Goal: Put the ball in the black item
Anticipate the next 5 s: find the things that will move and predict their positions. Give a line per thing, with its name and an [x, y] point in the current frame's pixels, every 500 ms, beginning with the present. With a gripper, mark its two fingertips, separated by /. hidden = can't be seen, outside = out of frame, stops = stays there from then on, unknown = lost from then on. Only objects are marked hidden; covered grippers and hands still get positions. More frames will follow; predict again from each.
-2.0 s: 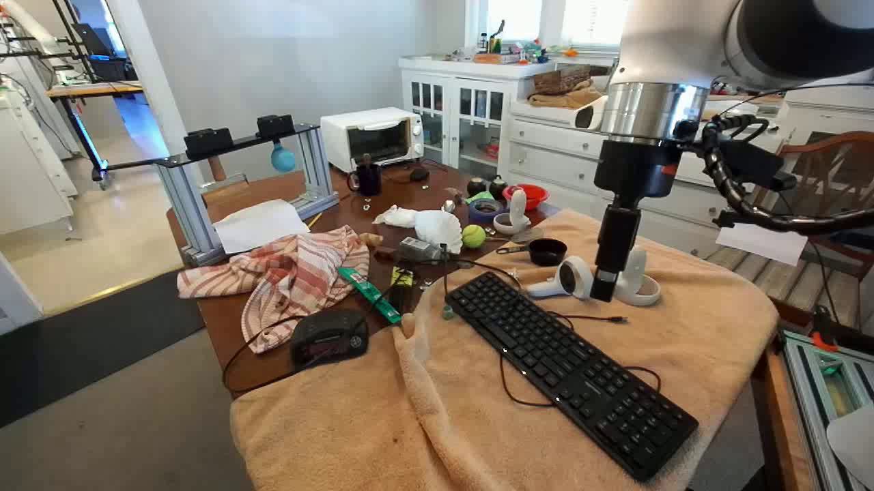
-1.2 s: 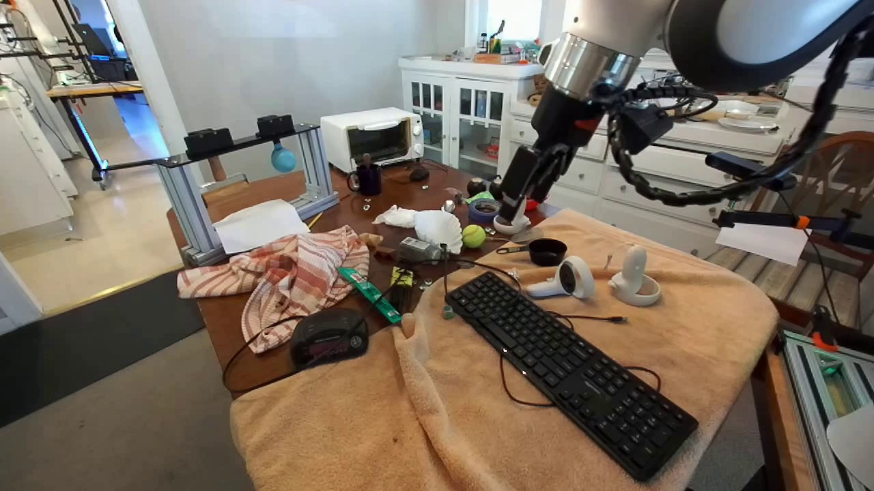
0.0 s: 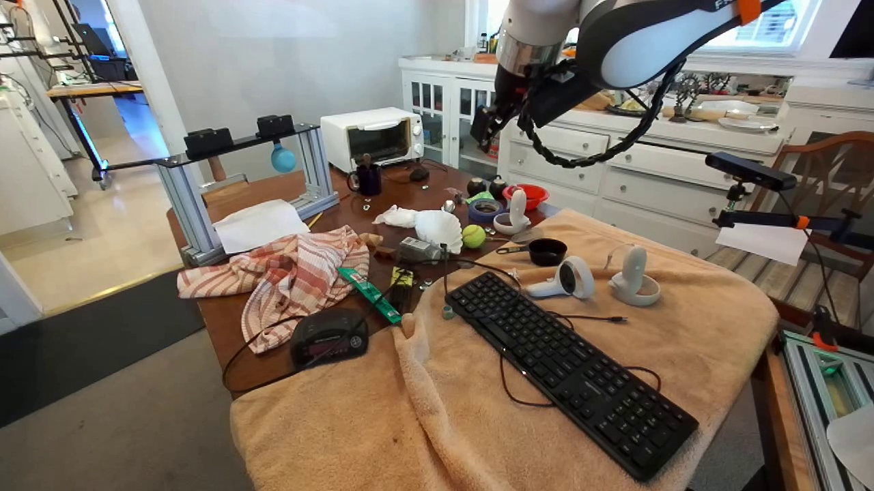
gripper: [519, 127]/[485, 148] [516, 128]/[486, 150] [511, 148]/[491, 172] [505, 167]/[483, 189] [506, 168]/[487, 190] [508, 192]/[501, 213] [498, 214]/[502, 230] [494, 226]/[501, 241] [482, 217]/[484, 236] [483, 211]/[482, 231] [487, 208]/[490, 226]

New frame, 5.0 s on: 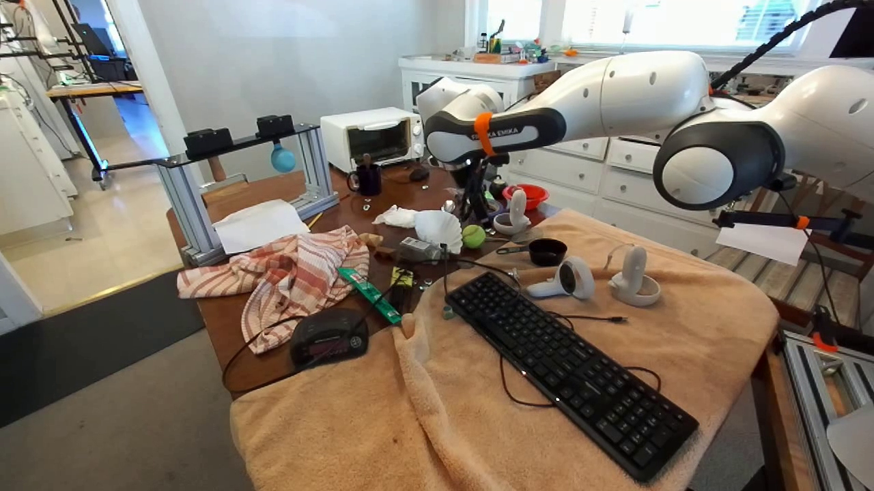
yellow-green tennis ball: [472, 236] [470, 236] [468, 236] [467, 236] [467, 236] [467, 236] [467, 237] [466, 239] [466, 240] [469, 234] [481, 201]
gripper: [487, 208]/[490, 226] [484, 227]/[488, 243] [471, 215]/[472, 233] [464, 203]/[459, 222] [468, 204]/[470, 223] [477, 215]/[484, 230] [474, 227]/[482, 243] [467, 229]/[472, 247] [466, 234]/[470, 251] [467, 236]/[469, 250] [479, 201]/[474, 214]

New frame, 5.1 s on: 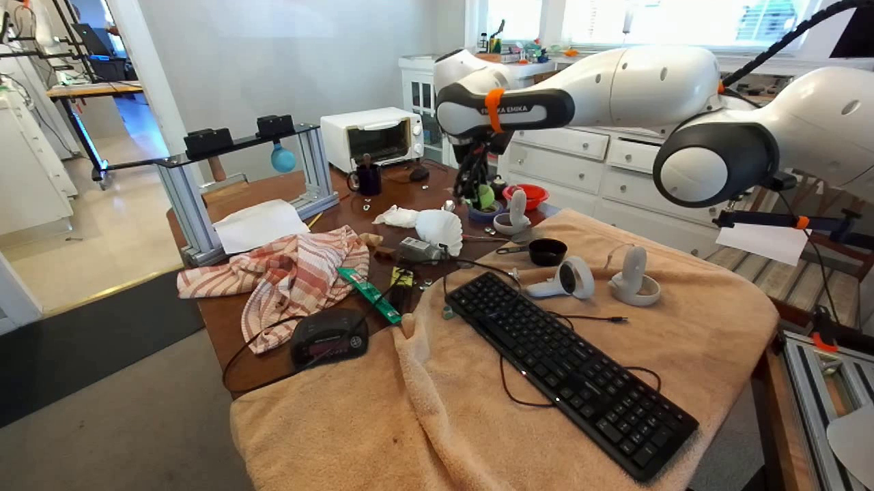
yellow-green tennis ball: [482, 196] [522, 173] [504, 170] [494, 166] [507, 163] [532, 156] [553, 148] [556, 136] [559, 124] [559, 123] [563, 112]
gripper: [486, 193]/[480, 206] [529, 170]/[520, 181] [505, 170]/[495, 178] [499, 167]/[489, 174] [505, 160]/[494, 167] [537, 159]/[525, 164] [562, 151]/[549, 156] [566, 136]/[551, 142] [568, 127]/[552, 132] [569, 127]/[552, 132] [570, 118]/[556, 119]

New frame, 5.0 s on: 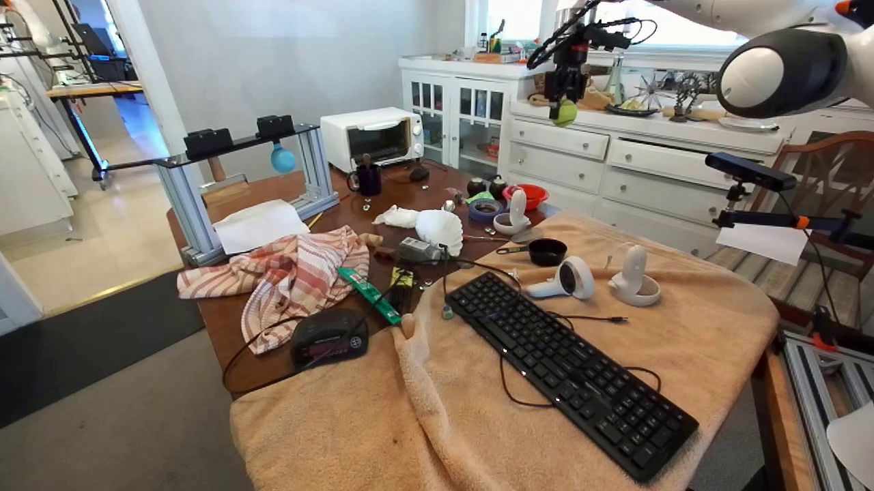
yellow-green tennis ball: [563, 112] [583, 99] [590, 91] [607, 81] [632, 69] [668, 29] [696, 5] [707, 0] [722, 7] [735, 15] [746, 22]
gripper: [570, 118]/[556, 119] [589, 104]/[574, 103] [597, 97]/[582, 95] [597, 96]/[582, 95] [636, 86]/[627, 81] [668, 43]/[658, 31] [707, 8]/outside [707, 9]/outside [720, 28]/[720, 13] [726, 31]/[736, 11] [736, 44]/[754, 18]

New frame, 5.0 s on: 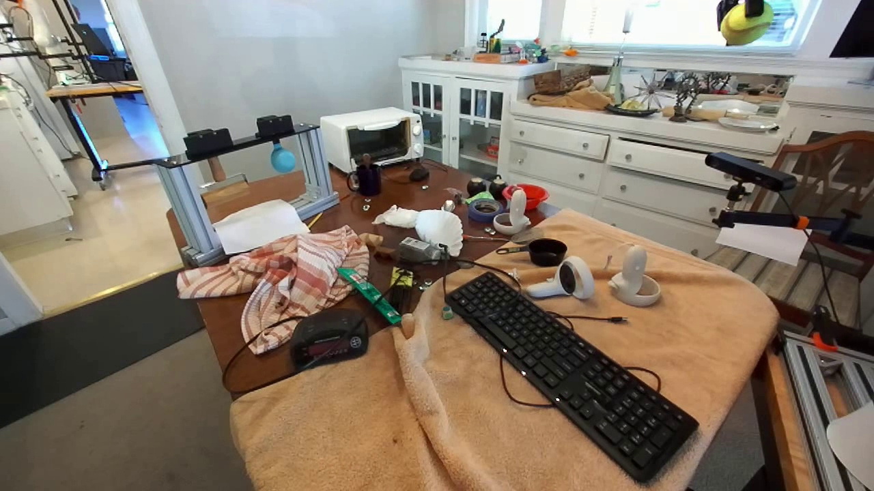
yellow-green tennis ball: [746, 22] [686, 83] [626, 145] [578, 190] [556, 205] [552, 212] [556, 226] [559, 236] [556, 241] [551, 244] [547, 248]
gripper: [736, 44]/[754, 18] [663, 88]/[674, 71] [608, 162]/[610, 158] [575, 195]/[571, 199] [557, 206]/[550, 213] [555, 213]/[545, 220] [559, 226]/[549, 234] [562, 235]/[553, 245] [557, 240]/[549, 250] stops

